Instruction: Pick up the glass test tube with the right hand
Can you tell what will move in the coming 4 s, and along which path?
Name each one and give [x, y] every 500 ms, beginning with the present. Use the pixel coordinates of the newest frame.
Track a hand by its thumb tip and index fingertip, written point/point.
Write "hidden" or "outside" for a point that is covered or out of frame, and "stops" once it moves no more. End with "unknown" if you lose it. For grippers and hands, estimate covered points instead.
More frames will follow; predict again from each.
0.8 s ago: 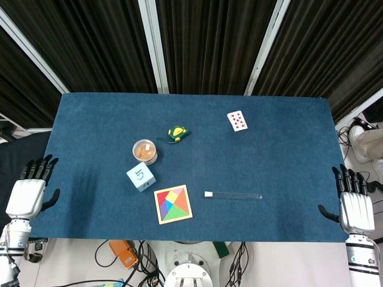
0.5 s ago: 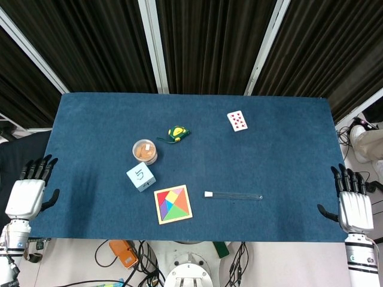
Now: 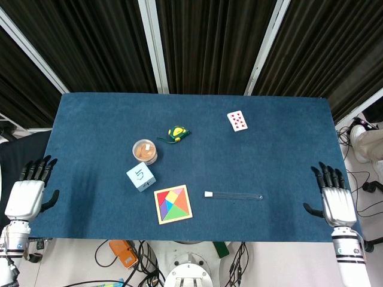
glass test tube with white cap: [233, 196] [233, 196] [233, 196] [233, 193] [233, 192] [232, 191] [232, 188] [230, 181] [223, 167]
right robot hand: [304, 204]/[312, 167] [250, 201]/[247, 182] [236, 200]/[235, 187] [233, 197]/[232, 188] [231, 196]/[231, 188] [230, 194]/[230, 187] [228, 191]/[228, 184] [225, 184]/[226, 176] [218, 170]/[219, 162]

